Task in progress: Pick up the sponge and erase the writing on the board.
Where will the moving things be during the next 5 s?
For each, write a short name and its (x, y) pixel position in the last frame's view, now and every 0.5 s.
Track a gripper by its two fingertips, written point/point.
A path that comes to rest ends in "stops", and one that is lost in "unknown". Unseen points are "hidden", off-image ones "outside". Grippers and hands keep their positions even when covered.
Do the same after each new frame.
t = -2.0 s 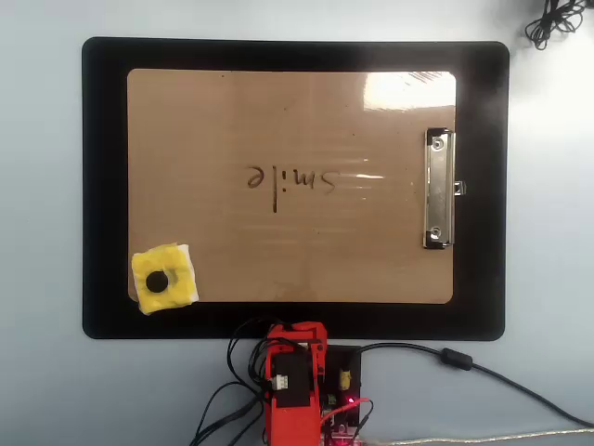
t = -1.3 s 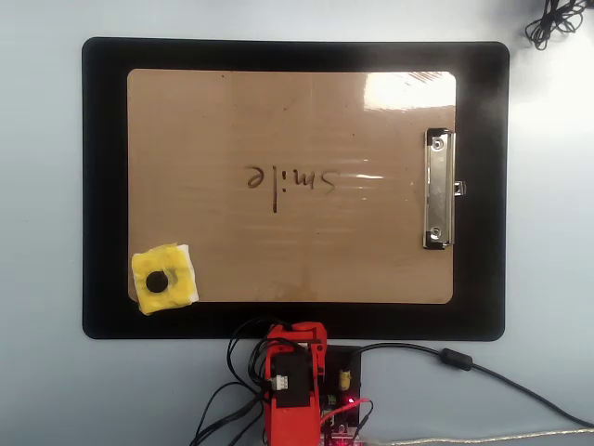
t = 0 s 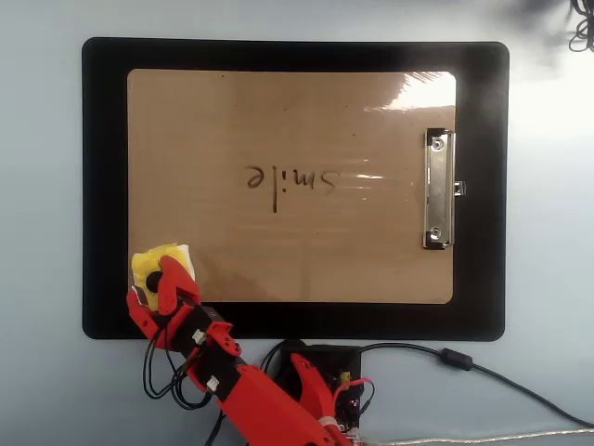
yellow sponge with black knob: (164, 279) (163, 279) (164, 278) (167, 276) (229, 210) (294, 205) (323, 202) (327, 197) (330, 191) (314, 182) (299, 169)
red robot gripper: (133, 290)/(165, 258) (134, 294)/(163, 262) (142, 287)/(168, 257) (148, 283)/(167, 259) (210, 210)/(233, 197) (278, 197)/(304, 193) (311, 188)/(334, 188) (321, 179)/(339, 180) (330, 169)/(344, 171) (312, 158)/(326, 159) (295, 144)/(309, 145)

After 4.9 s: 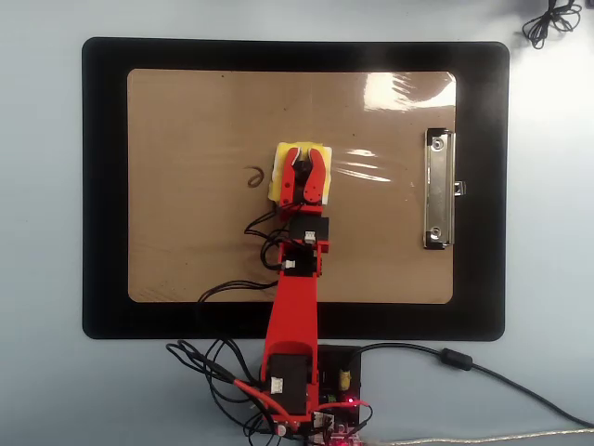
yellow sponge with black knob: (301, 174) (292, 151) (278, 176) (267, 189) (257, 202) (247, 216) (208, 254) (176, 285) (164, 278) stops
red robot gripper: (297, 149)/(311, 150) (288, 125)/(302, 126) (271, 152)/(285, 151) (259, 167)/(273, 165) (247, 182)/(261, 179) (235, 197)/(250, 193) (187, 239)/(201, 232) (148, 271)/(161, 263) (133, 264)/(151, 254) (159, 276)/(190, 259) (279, 332)/(292, 329)

